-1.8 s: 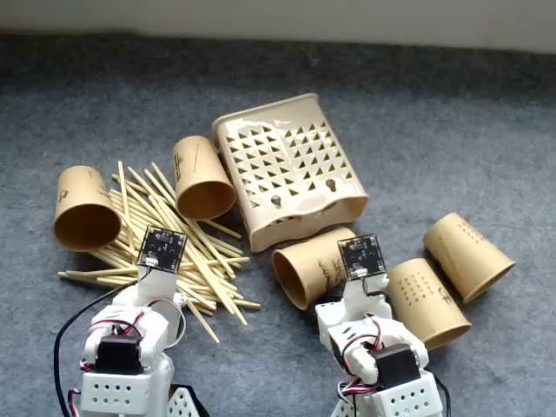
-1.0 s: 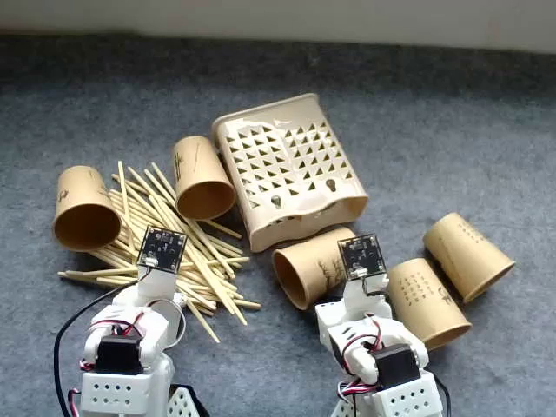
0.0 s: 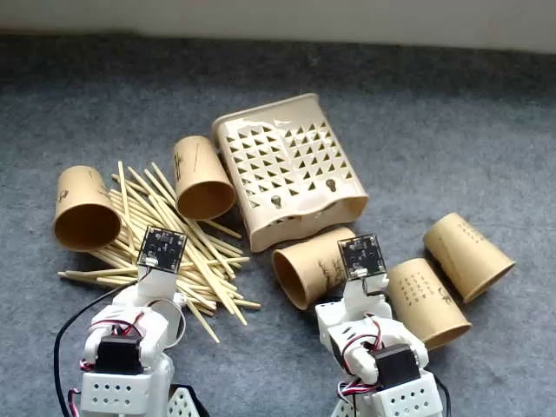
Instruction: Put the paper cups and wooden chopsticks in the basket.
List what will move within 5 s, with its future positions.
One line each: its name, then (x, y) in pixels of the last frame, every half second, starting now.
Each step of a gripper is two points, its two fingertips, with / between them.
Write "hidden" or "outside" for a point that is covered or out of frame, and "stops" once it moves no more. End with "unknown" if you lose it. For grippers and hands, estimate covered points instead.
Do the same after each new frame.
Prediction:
brown paper cup: (427, 304) (428, 304) (428, 304) (440, 299) hidden (403, 311) stops
right gripper: (341, 306)/(351, 304) (343, 305)/(354, 304) (346, 305)/(356, 303) (373, 283)/(385, 282) (395, 243)/(409, 242) (382, 220)/(402, 218) (362, 214)/(395, 208) (351, 218)/(389, 210) (350, 217)/(374, 211) (352, 214)/(361, 211) (359, 214)/(369, 212)

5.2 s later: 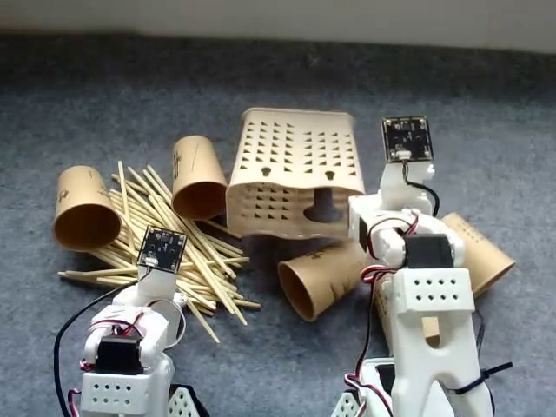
beige plastic basket: (296, 175) (283, 189) (285, 208) (285, 189) (285, 170) (286, 153) (288, 141) stops
right gripper: (362, 214)/(372, 213) (345, 217)/(354, 215) (354, 219)/(365, 216) (354, 193)/(365, 191) (354, 167)/(364, 166) (354, 144)/(369, 144) (354, 127)/(381, 125) (361, 160)/(394, 156) (367, 193)/(407, 188) (410, 225)/(448, 229) (449, 256)/(484, 266)

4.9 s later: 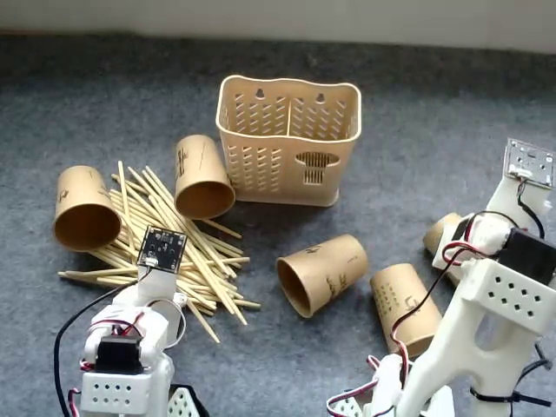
brown paper cup: (468, 256) (468, 256) (468, 256) (461, 255) (454, 253) (447, 251) (450, 219) (452, 186) (430, 127) (399, 104) (366, 110)
right gripper: (445, 250)/(480, 262) (466, 278)/(499, 281) (469, 280)/(497, 275) (463, 279)/(488, 271) (458, 277)/(480, 268) (452, 276)/(471, 264) (453, 249)/(470, 239) (454, 223)/(469, 214) (424, 180)/(440, 171) (396, 160)/(412, 151) (375, 157)/(390, 147)

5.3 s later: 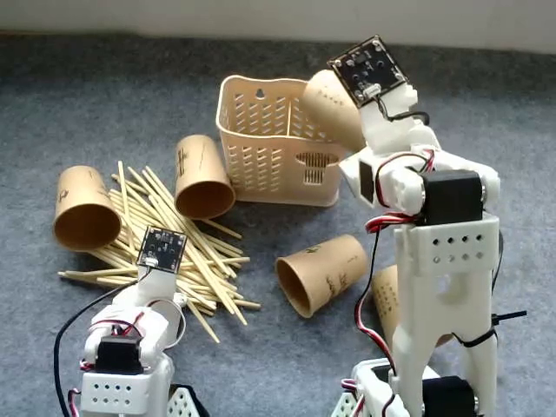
brown paper cup: (347, 113) (338, 109) (329, 106) (328, 103) (328, 103) (332, 102) (337, 102) (330, 111) (321, 123) stops
right gripper: (363, 155)/(377, 144) (341, 134)/(376, 121) (318, 113)/(375, 97) (312, 94)/(375, 78) (315, 90)/(375, 77) (313, 102)/(369, 86) (308, 118)/(361, 98) (304, 129)/(356, 108) (300, 139)/(351, 116) (297, 170)/(347, 145) (289, 210)/(339, 181)

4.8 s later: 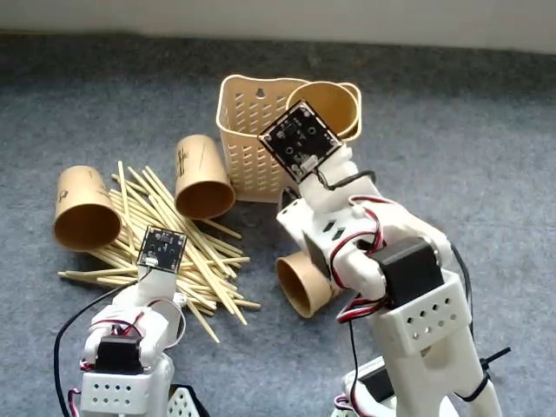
brown paper cup: (321, 275) (321, 275) (321, 275) (321, 275) (322, 276) (323, 277) (325, 278) (307, 276) (296, 266) (279, 261) (283, 305)
right gripper: (288, 190)/(340, 163) (292, 240)/(339, 208) (288, 259)/(329, 216) (289, 275)/(322, 239) (295, 277)/(321, 249) (300, 276)/(320, 255) (306, 275)/(320, 261) (306, 267)/(317, 258) (297, 252)/(308, 243) (304, 219)/(314, 214) (304, 219)/(314, 214)

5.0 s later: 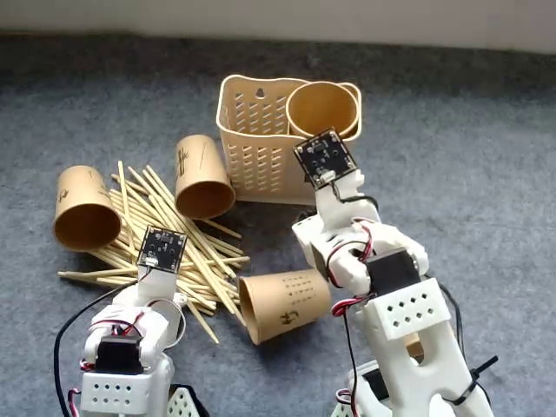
brown paper cup: (283, 305) (283, 305) (283, 305) (290, 303) (305, 301) (304, 298) (286, 286) (276, 280) (274, 285) (270, 270) (268, 253)
right gripper: (304, 219)/(314, 214) (283, 262)/(309, 234) (266, 300)/(300, 260) (267, 316)/(294, 285) (289, 307)/(303, 290) (304, 290)/(314, 281) (304, 270)/(314, 263) (301, 258)/(311, 251) (300, 260)/(310, 253) (296, 243)/(307, 236) (294, 225)/(307, 216)

